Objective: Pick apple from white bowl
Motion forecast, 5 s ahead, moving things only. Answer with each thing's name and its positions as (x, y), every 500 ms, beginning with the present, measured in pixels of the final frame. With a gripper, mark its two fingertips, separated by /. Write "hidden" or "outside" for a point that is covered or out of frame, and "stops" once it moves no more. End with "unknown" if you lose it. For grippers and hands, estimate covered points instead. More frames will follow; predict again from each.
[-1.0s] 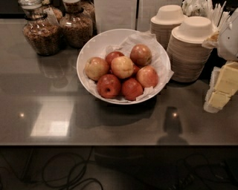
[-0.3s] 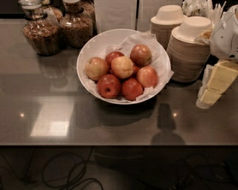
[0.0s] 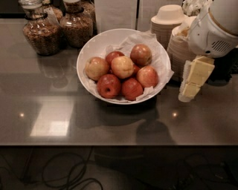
robot gripper: (183, 100)/(176, 38) (184, 101)/(176, 38) (171, 101)/(161, 39) (153, 99)/(139, 39) (143, 92)/(128, 34) (137, 87)/(123, 31) (134, 88)/(122, 35) (134, 91)/(122, 40) (133, 94)/(122, 45) (130, 91)/(121, 49) (124, 84)/(120, 56)

